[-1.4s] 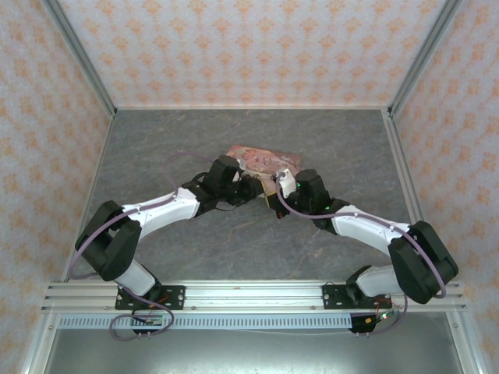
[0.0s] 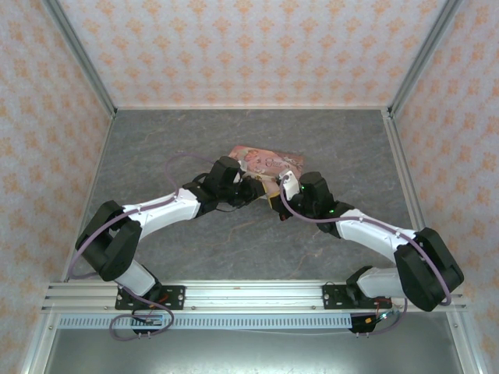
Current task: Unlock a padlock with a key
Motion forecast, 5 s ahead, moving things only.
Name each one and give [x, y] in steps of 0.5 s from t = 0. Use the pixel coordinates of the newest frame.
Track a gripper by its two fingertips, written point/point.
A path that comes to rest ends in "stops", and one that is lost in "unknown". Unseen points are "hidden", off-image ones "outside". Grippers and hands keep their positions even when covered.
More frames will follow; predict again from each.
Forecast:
robot's right gripper: [267, 200]/[267, 200] [268, 205]/[268, 205] [265, 202]/[265, 202] [264, 203]/[264, 203] [263, 201]/[264, 201] [262, 201]/[262, 201] [262, 199]/[262, 199] [263, 198]/[263, 198] [262, 196]/[262, 196] [261, 195]/[262, 195] [260, 191]/[260, 191]

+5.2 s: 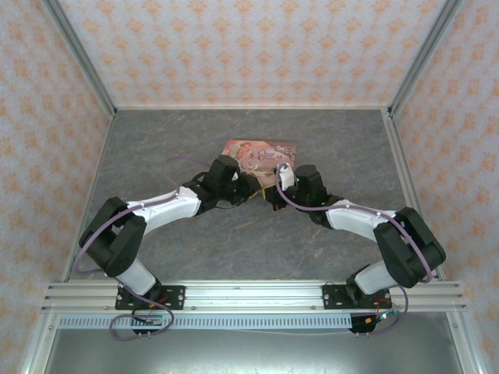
robot's left gripper: [262, 191]/[265, 189] [265, 194]/[268, 192] [266, 201]/[270, 198] [255, 204]/[266, 196] [242, 206]/[250, 196] [247, 201]/[253, 192] [253, 205]/[258, 198] [256, 202]/[259, 198] stops
robot's right gripper: [260, 191]/[260, 191] [263, 196]/[263, 196] [264, 203]/[264, 203] [261, 203]/[261, 203] [256, 206]/[256, 205] [254, 205]/[254, 205] [253, 205]/[253, 205] [253, 205]/[253, 205] [252, 202]/[257, 202] [267, 198]/[276, 192] [262, 213]/[269, 198]

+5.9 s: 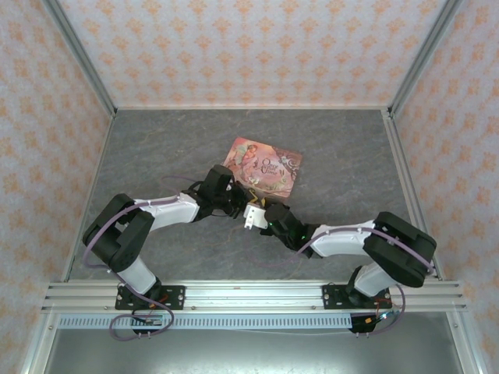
robot's left gripper: [258, 201]/[258, 201] [258, 201]/[258, 201] [258, 201]/[258, 201] [258, 201]/[258, 201] [257, 199]/[257, 199] [255, 203]/[261, 196] [239, 196]/[250, 183] [223, 192]/[236, 180] [217, 189]/[230, 178] [216, 170]/[232, 160] [222, 171]/[236, 164]
robot's right gripper: [257, 213]/[259, 203] [257, 209]/[258, 203] [254, 207]/[255, 202] [255, 203]/[255, 203] [254, 202]/[254, 202] [253, 203]/[253, 203] [251, 205]/[251, 205] [251, 207]/[251, 207] [251, 207]/[251, 207] [253, 211]/[263, 210] [260, 204]/[276, 201]

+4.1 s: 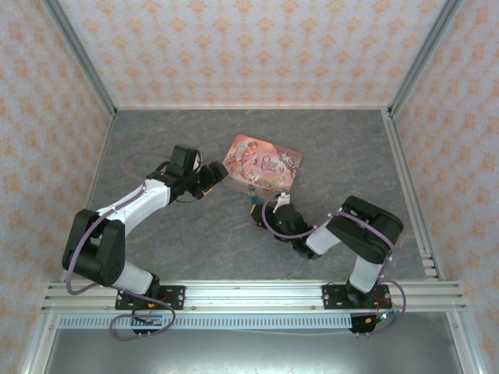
robot's left gripper: [215, 186]/[229, 174] [218, 167]/[234, 159] [223, 170]/[236, 164] [226, 178]/[235, 173] [229, 186]/[237, 181] stops
robot's right gripper: [250, 209]/[253, 209] [254, 209]/[265, 208] [259, 205]/[275, 202] [257, 209]/[272, 203] [262, 189]/[274, 183] [265, 193]/[275, 186] [262, 193]/[270, 187] [259, 191]/[266, 187] [257, 193]/[261, 190] [260, 193]/[262, 192] [262, 193]/[262, 193]

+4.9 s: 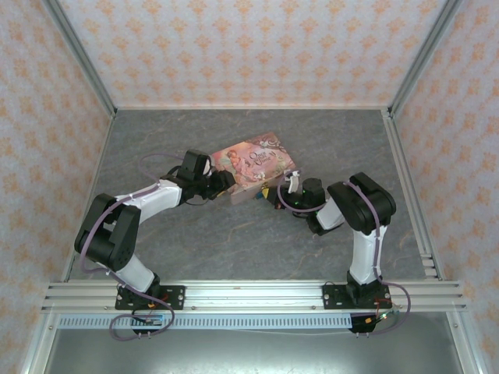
robot's right gripper: [262, 193]/[262, 193] [266, 195]/[266, 195] [269, 190]/[269, 190] [268, 188]/[268, 188] [266, 184]/[266, 184] [263, 186]/[270, 184] [258, 183]/[266, 181] [258, 184]/[264, 181] [257, 187]/[263, 184] [257, 191]/[262, 188] [262, 192]/[263, 191]

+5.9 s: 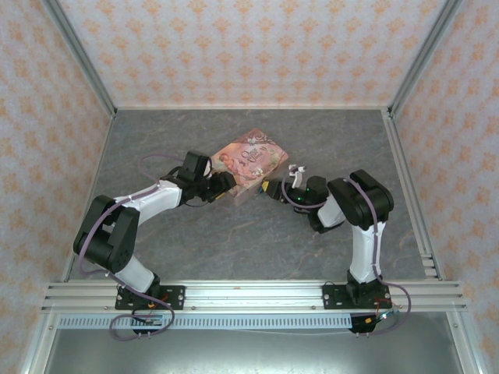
pink storybook-print box: [249, 164] [249, 164] [248, 165] [247, 165] [247, 165] [247, 165] [245, 164] [242, 165] [239, 166] stops
small blue padlock: [260, 189] [258, 190] [258, 192] [259, 192] [260, 192] [262, 190] [263, 187] [265, 183] [273, 179] [285, 198] [292, 220]
robot's left gripper: [227, 191]/[238, 185] [227, 191]/[237, 185] [226, 192]/[237, 185] [225, 192]/[235, 185] [224, 192]/[235, 185] [224, 192]/[235, 185] [223, 193]/[236, 186] [221, 196]/[236, 187] [208, 198]/[229, 187] [187, 184]/[211, 174] [183, 184]/[208, 175]
robot's right gripper: [262, 188]/[267, 185] [258, 186]/[263, 183] [258, 188]/[261, 187] [260, 189]/[260, 189] [261, 188]/[261, 188] [264, 185]/[264, 185] [264, 183]/[265, 183] [266, 178]/[266, 178] [276, 175]/[276, 175] [283, 187]/[283, 187] [294, 226]/[294, 226]

